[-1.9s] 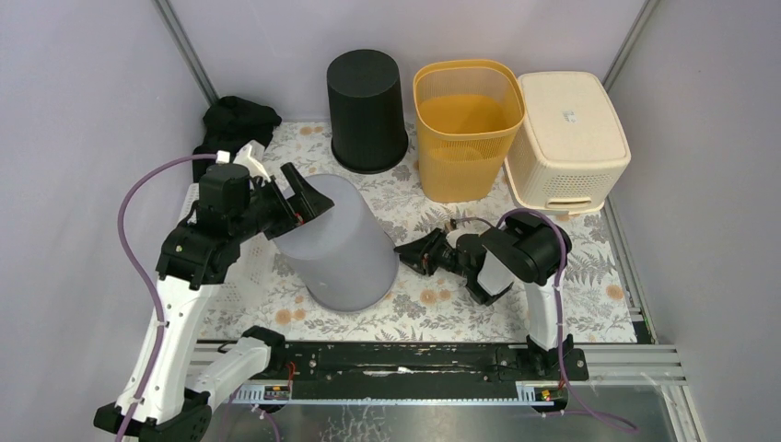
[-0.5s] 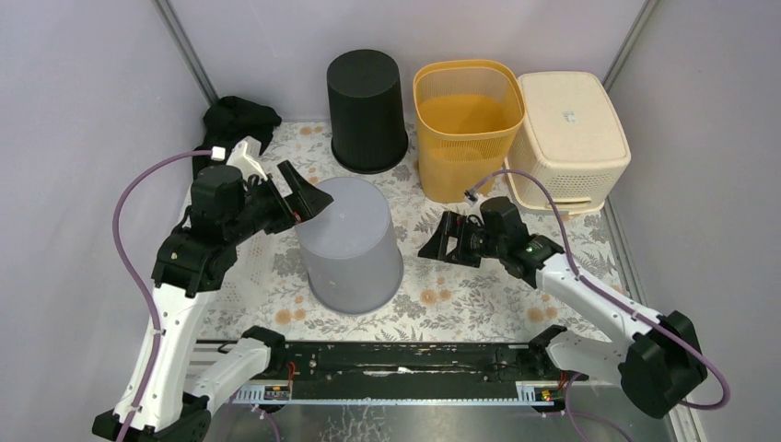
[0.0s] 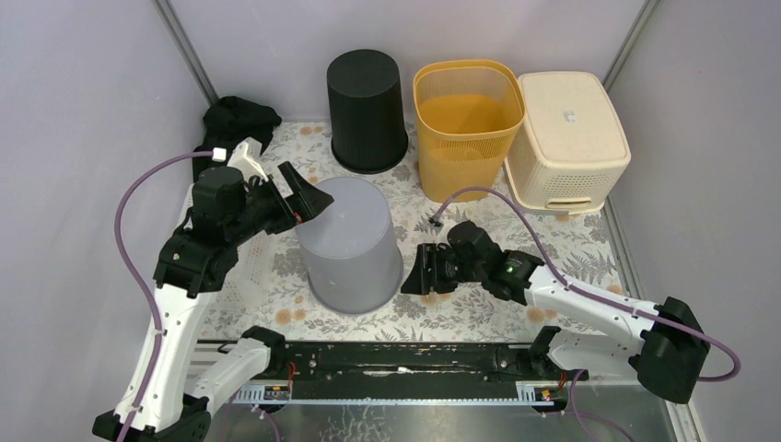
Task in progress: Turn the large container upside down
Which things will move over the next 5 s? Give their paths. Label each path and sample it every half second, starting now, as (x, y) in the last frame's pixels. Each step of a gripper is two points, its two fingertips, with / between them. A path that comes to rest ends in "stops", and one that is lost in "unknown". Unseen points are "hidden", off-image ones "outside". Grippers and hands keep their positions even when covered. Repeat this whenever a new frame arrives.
grey round bin: (349, 244) (348, 244) (321, 227) (312, 191) (311, 161) (309, 155) stops
large yellow basket: (465, 129) (465, 129) (465, 129) (465, 129) (465, 129) (465, 130) (466, 131) (468, 133) (469, 133) (472, 136) (476, 154)
robot's left gripper: (302, 210)/(332, 198) (301, 220)/(329, 208) stops
robot's right gripper: (402, 289)/(416, 287) (372, 281)/(389, 279) (341, 261)/(360, 260) (332, 221)/(351, 223) (326, 194)/(346, 196) (344, 194)/(365, 191) (365, 145)/(390, 136) (411, 140)/(441, 127) (423, 128)/(443, 119) (428, 136)/(431, 134) (432, 142)/(432, 142)

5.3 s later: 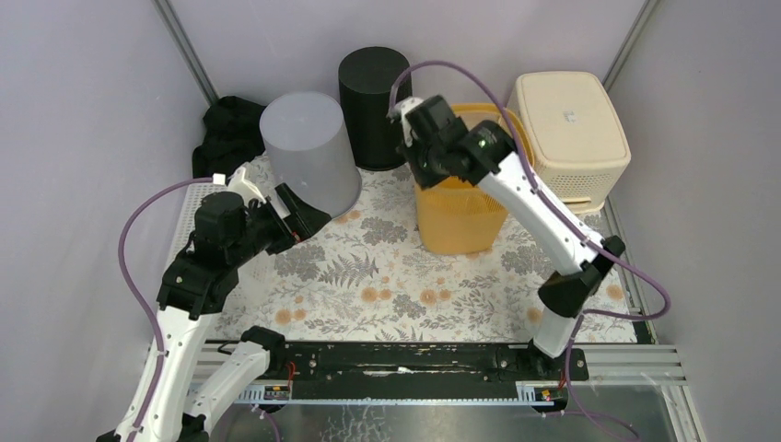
large yellow basket: (470, 177) (465, 194) (464, 198) (465, 199) (466, 199) (467, 198) (469, 198) (465, 198) (431, 205) (408, 214) (381, 217)
robot's left gripper: (303, 229)/(330, 216) (305, 232)/(332, 219) (305, 232)/(333, 219) (305, 233)/(332, 220) (304, 234)/(331, 222) (304, 234)/(331, 222) (304, 235)/(332, 223) (305, 237)/(332, 224) (305, 237)/(332, 224) (300, 225)/(328, 213) (290, 216)/(320, 203)
robot's right gripper: (420, 178)/(420, 178) (414, 217)/(418, 214) (413, 226)/(423, 220) (410, 225)/(421, 218) (407, 207)/(428, 199) (408, 202)/(427, 195) (415, 200)/(416, 199) (417, 198)/(417, 198) (412, 189)/(412, 189) (411, 193)/(411, 193) (406, 187)/(406, 187)

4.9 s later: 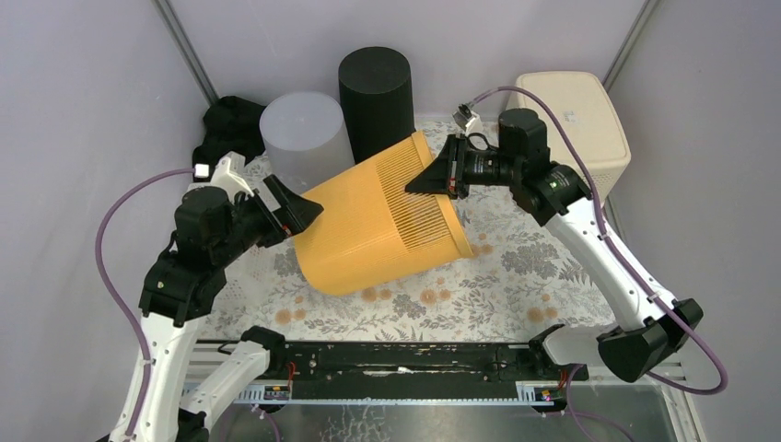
large yellow basket: (382, 216) (375, 218) (367, 221) (359, 223) (347, 226) (338, 228) (330, 230) (323, 231) (318, 230) (322, 232) (325, 232)
robot's left gripper: (293, 218)/(322, 206) (282, 207)/(314, 195) (277, 198)/(309, 185) (262, 204)/(296, 190) (250, 212)/(287, 197) (243, 222)/(281, 206) (236, 227)/(275, 210) (240, 241)/(280, 224) (241, 233)/(280, 216) (246, 229)/(285, 213) (254, 222)/(292, 206)
robot's right gripper: (407, 187)/(407, 187) (407, 187)/(407, 187) (414, 194)/(414, 194) (415, 194)/(415, 194) (400, 199)/(400, 199) (377, 198)/(377, 198) (370, 201)/(370, 201) (369, 201)/(369, 201) (360, 200)/(360, 200) (363, 199)/(361, 204) (370, 211)/(367, 219)

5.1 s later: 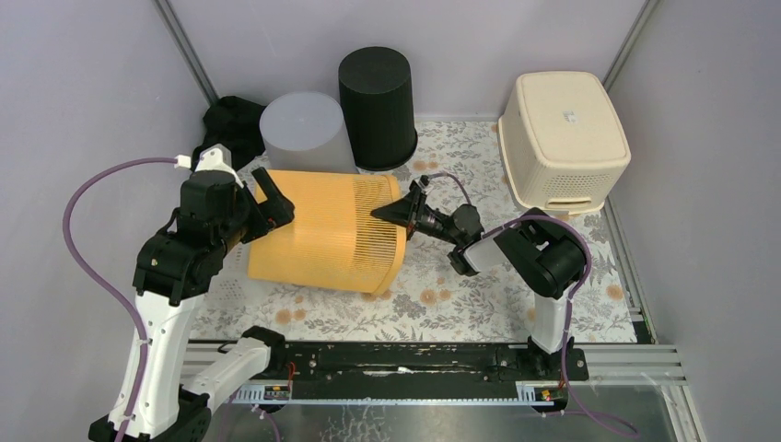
large yellow basket: (326, 232) (331, 230) (338, 227) (342, 225) (350, 224) (362, 226) (372, 227) (372, 227) (371, 227) (374, 221) (401, 184)
robot's left gripper: (256, 220)/(293, 204) (267, 212)/(303, 196) (282, 206)/(315, 191) (290, 204)/(322, 190) (298, 196)/(329, 183) (320, 200)/(348, 190) (329, 202)/(357, 194) (303, 203)/(336, 193) (293, 203)/(326, 192) (280, 197)/(315, 186) (280, 197)/(314, 186)
robot's right gripper: (371, 213)/(368, 222) (379, 219)/(376, 228) (393, 219)/(390, 229) (405, 220)/(405, 230) (416, 231)/(419, 240) (428, 258)/(437, 267) (439, 246)/(454, 251) (419, 292)/(437, 284) (395, 347)/(410, 328) (334, 341)/(345, 318) (363, 269)/(380, 256)

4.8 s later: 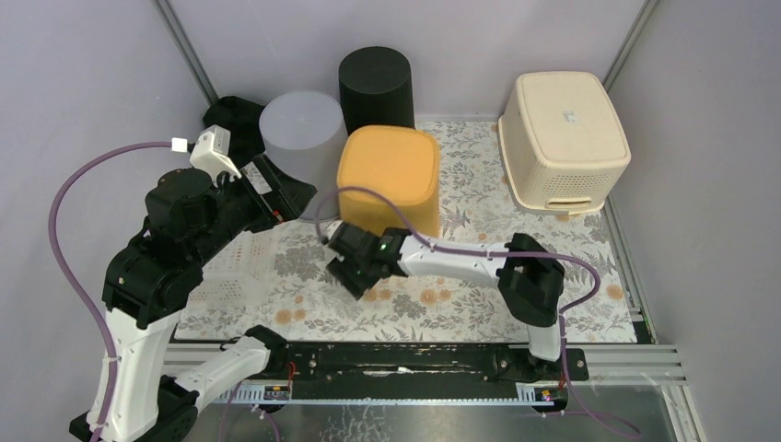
grey round bin: (309, 155) (309, 155) (309, 155) (309, 155) (309, 155) (309, 155) (307, 146) (294, 128) (289, 113) stops
large yellow basket: (389, 195) (423, 163) (466, 140) (484, 131) (483, 131) (483, 131) (483, 131) (483, 131) (483, 131) (479, 119) (476, 108)
cream perforated basket: (565, 142) (565, 142) (577, 141) stops
robot's left gripper: (280, 198)/(314, 187) (280, 199)/(315, 187) (287, 211)/(322, 200) (300, 240)/(335, 230) (296, 241)/(328, 228) (287, 227)/(316, 210) (287, 217)/(312, 198) (290, 185)/(313, 163) (296, 171)/(318, 151) (286, 165)/(311, 146) (271, 185)/(298, 167)
robot's right gripper: (353, 291)/(368, 275) (379, 245)/(397, 235) (421, 207)/(440, 205) (415, 200)/(434, 199) (422, 209)/(440, 208) (433, 227)/(452, 227) (436, 231)/(455, 231) (437, 231)/(457, 231) (444, 227)/(465, 227) (471, 197)/(492, 202) (466, 168)/(486, 174)

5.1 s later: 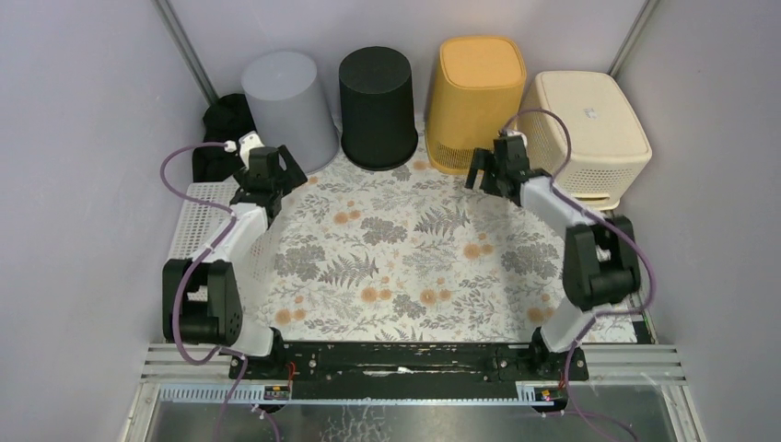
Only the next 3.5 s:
robot's left gripper: (265, 188)/(293, 171) (251, 199)/(281, 187) (247, 198)/(278, 186) (252, 196)/(284, 188) (243, 189)/(274, 177) (256, 210)/(287, 201) (265, 211)/(296, 203) (269, 209)/(300, 203)
robot's right gripper: (470, 183)/(501, 190) (509, 206)/(543, 212) (520, 220)/(553, 230) (526, 213)/(559, 223) (521, 218)/(554, 226) stops

